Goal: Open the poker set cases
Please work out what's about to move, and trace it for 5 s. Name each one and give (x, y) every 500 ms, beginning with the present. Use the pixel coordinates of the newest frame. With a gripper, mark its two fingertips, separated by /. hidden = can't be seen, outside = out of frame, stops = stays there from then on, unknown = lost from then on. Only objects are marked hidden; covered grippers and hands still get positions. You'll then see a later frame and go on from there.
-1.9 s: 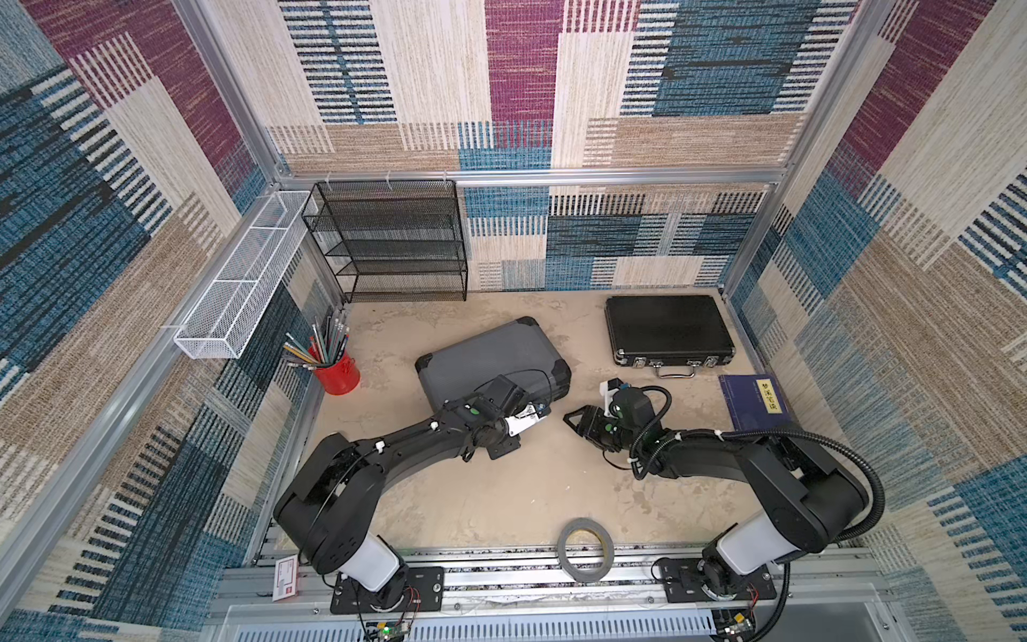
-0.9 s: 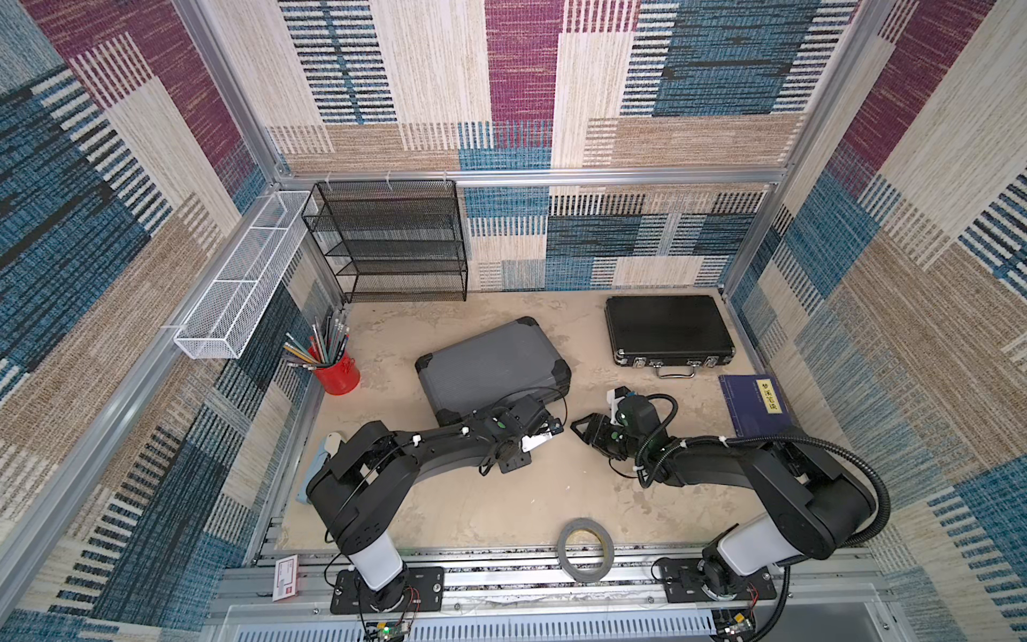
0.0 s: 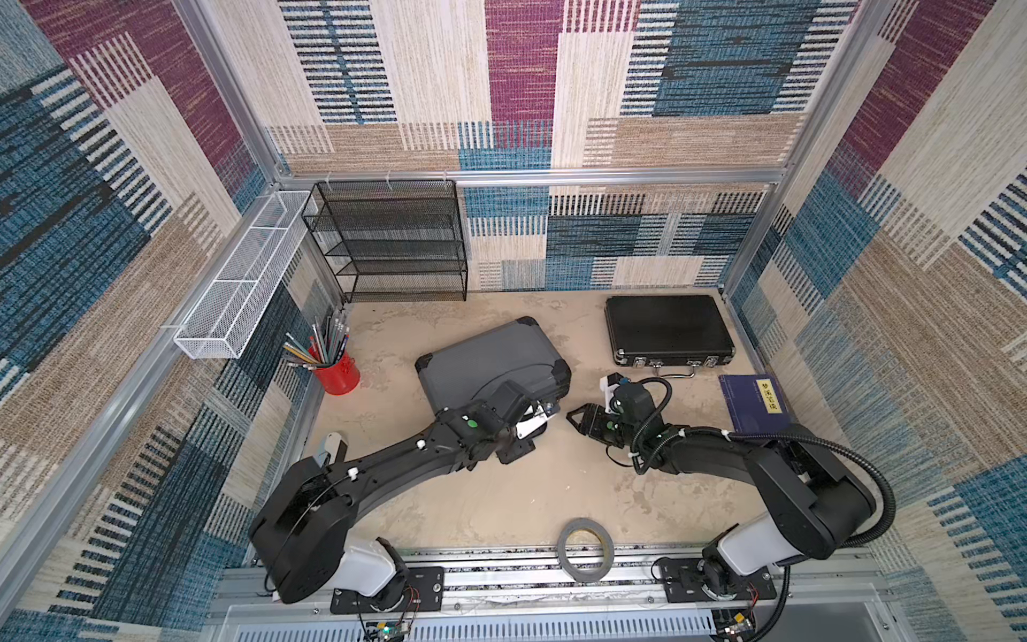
robot's left gripper: (512, 415)/(525, 441) (481, 373)/(498, 382) (479, 383)/(494, 387) (484, 383)/(495, 386) stops
robot's right gripper: (568, 416)/(582, 422) (551, 393)/(565, 391) (520, 410)/(536, 404) (508, 417)/(526, 409) (503, 422)/(519, 415) (507, 420)/(516, 415) (508, 427)/(523, 418) (508, 419)/(527, 411) (512, 417)/(526, 413) (519, 426)/(538, 423) (506, 419)/(527, 414)

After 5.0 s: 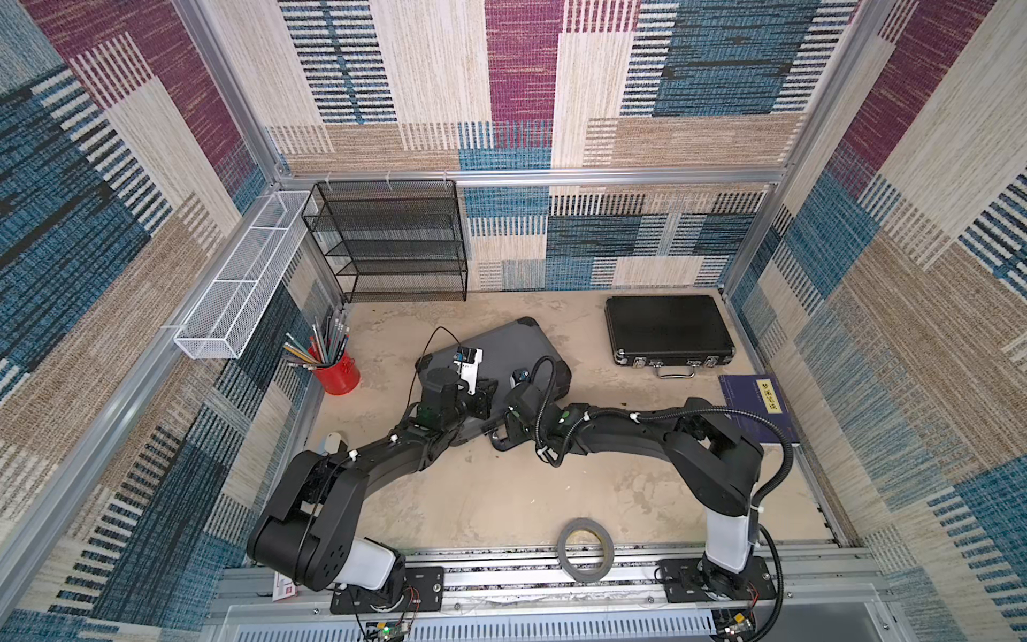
robot's right gripper: (506, 419)/(527, 414) (510, 418)/(525, 417) (527, 424)/(543, 427) (497, 416)/(518, 410) (505, 420)/(521, 413) (523, 423)/(531, 419) (527, 425)/(544, 419) (521, 412)/(542, 399) (514, 406)/(532, 395) stops

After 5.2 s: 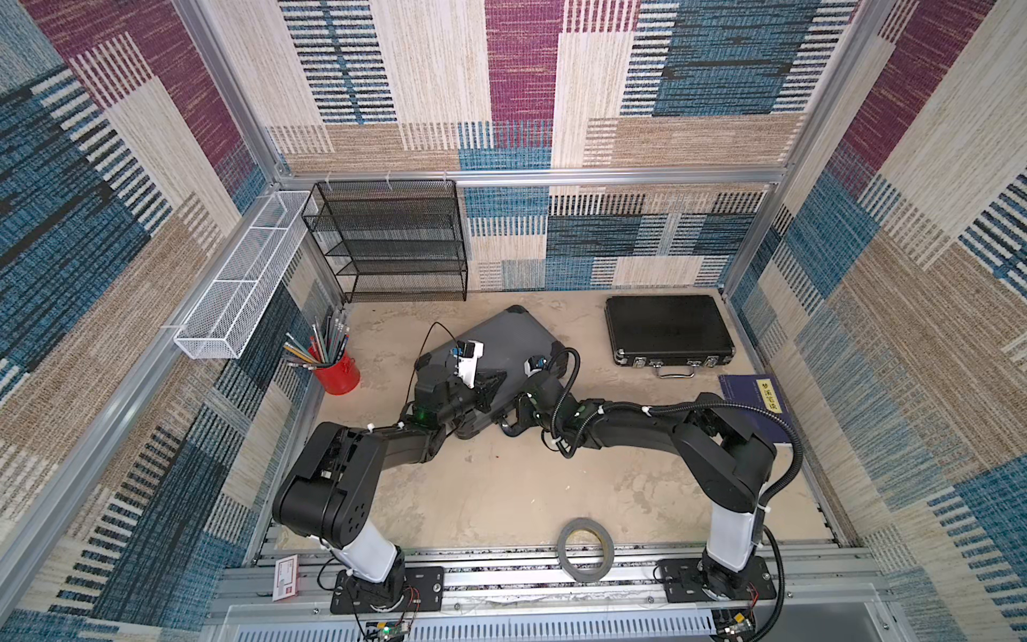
robot's right gripper: (521, 401)/(531, 400) (553, 399)/(565, 398) (527, 398)/(552, 393) (513, 401)/(536, 393) (513, 394)/(530, 392) (522, 397)/(536, 395) (527, 409)/(547, 403) (509, 398)/(529, 389) (514, 399)/(528, 395) (542, 398)/(555, 397) (549, 378)/(573, 377)

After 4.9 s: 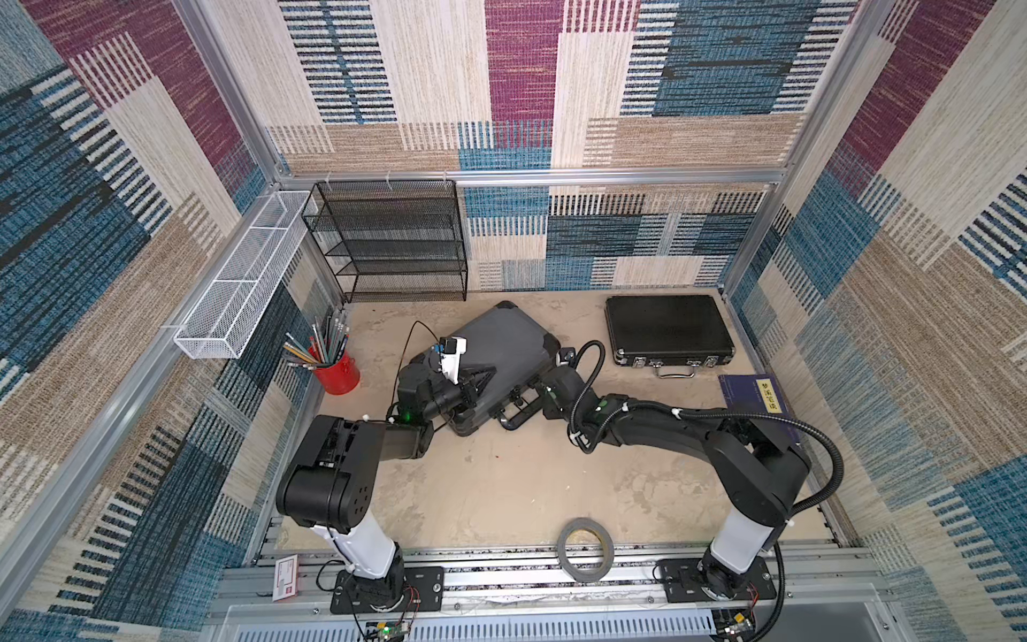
grey poker case: (488, 366) (488, 366) (489, 364) (490, 361) (499, 354) (506, 356) (506, 366) (507, 370) (511, 369) stops
robot's left gripper: (493, 374)/(494, 374) (462, 371)/(474, 369) (439, 406)/(457, 398) (442, 400)/(458, 389) (444, 373)/(458, 364) (444, 375)/(457, 367) (439, 392)/(456, 384) (438, 391)/(456, 384) (448, 387)/(464, 380) (446, 379)/(464, 372) (426, 363)/(450, 358)
robot's right gripper: (546, 391)/(569, 390) (556, 324)/(581, 320) (546, 309)/(567, 302) (537, 329)/(555, 322) (542, 340)/(559, 334) (552, 366)/(571, 362) (555, 388)/(573, 386) (552, 383)/(572, 385) (559, 383)/(583, 391) (556, 367)/(576, 378) (550, 331)/(562, 340)

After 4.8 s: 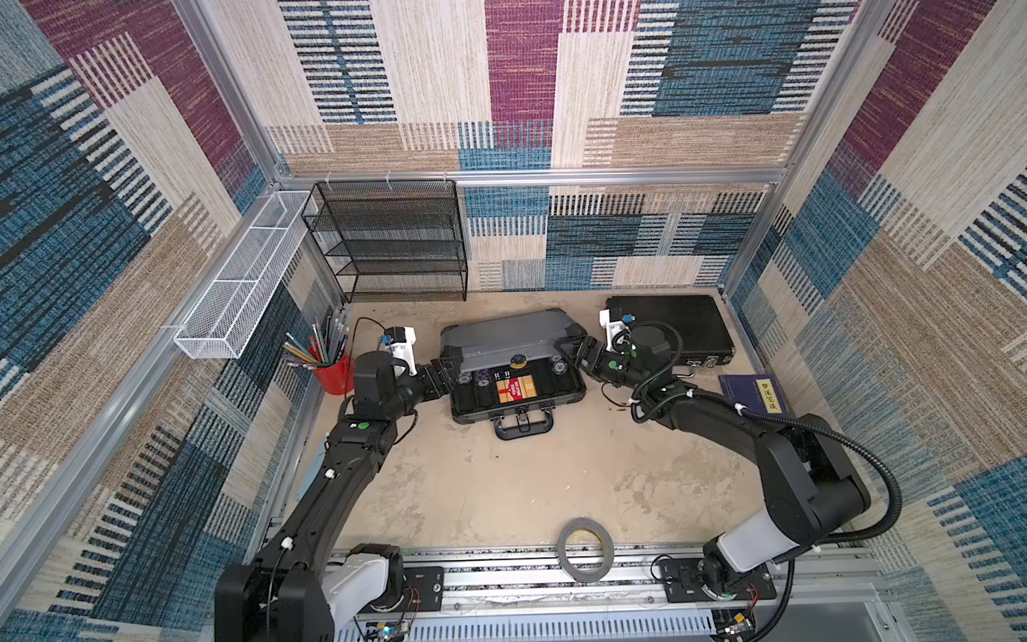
grey poker case: (513, 366) (512, 360) (509, 348) (507, 335) (507, 335) (507, 335) (507, 335) (501, 335) (478, 337) (460, 335) (444, 332)
robot's left gripper: (434, 366)/(458, 360) (425, 379)/(448, 375) (438, 411)/(455, 404) (444, 407)/(459, 400) (446, 404)/(459, 398) (446, 398)/(456, 394) (449, 400)/(454, 398) (444, 398)/(447, 397) (417, 397)/(420, 395) (400, 390)/(403, 388) (386, 383)/(389, 381)
robot's right gripper: (555, 344)/(569, 354) (542, 312)/(552, 320) (536, 284)/(542, 290) (530, 267)/(535, 272) (540, 283)/(553, 287) (570, 354)/(585, 354) (574, 364)/(583, 364) (568, 372)/(571, 372) (542, 378)/(545, 378) (521, 368)/(523, 369) (504, 367)/(507, 368)

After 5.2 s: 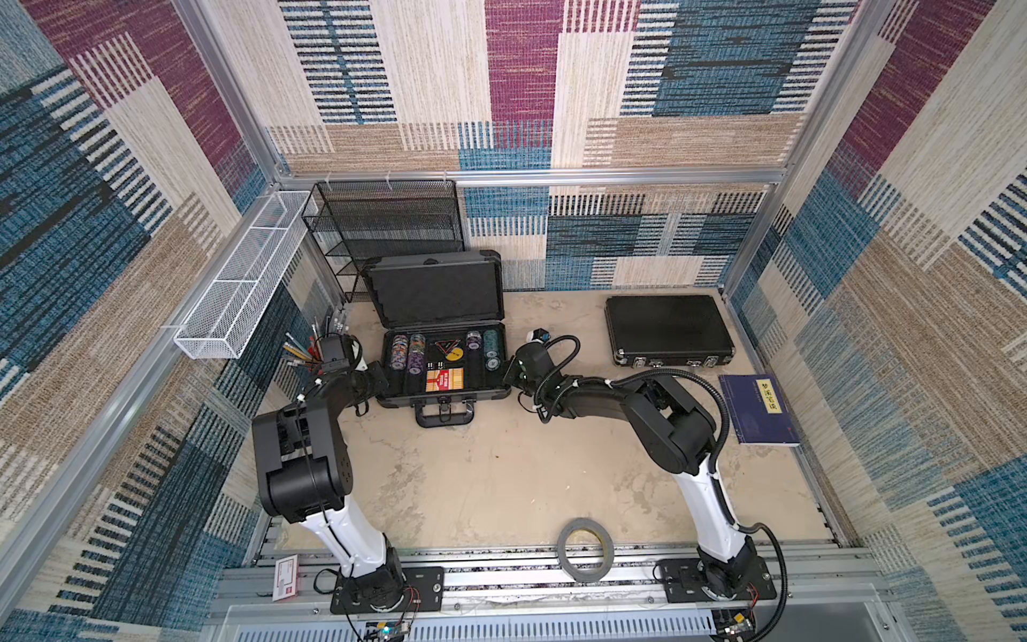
grey poker case: (440, 331) (417, 337) (411, 345) stops
black poker case: (669, 331) (669, 331) (669, 331) (669, 331) (669, 331) (669, 331) (669, 331) (653, 334) (629, 350) (605, 365) (586, 377)
robot's left gripper: (380, 382)/(384, 380) (381, 377)/(392, 371) (389, 369)/(401, 363) (423, 350)/(436, 346) (493, 339)/(506, 339) (484, 361)/(499, 364) (474, 367)/(488, 370) (468, 368)/(482, 370) (463, 370)/(477, 373) (459, 378)/(472, 381) (500, 393)/(513, 401)
robot's right gripper: (500, 368)/(503, 369) (481, 380)/(484, 381) (474, 391)/(482, 396) (520, 342)/(535, 350) (602, 340)/(630, 340) (643, 379)/(671, 368) (639, 379)/(663, 367) (614, 385)/(632, 373) (577, 396)/(591, 381) (546, 431)/(557, 413) (563, 417)/(583, 396)

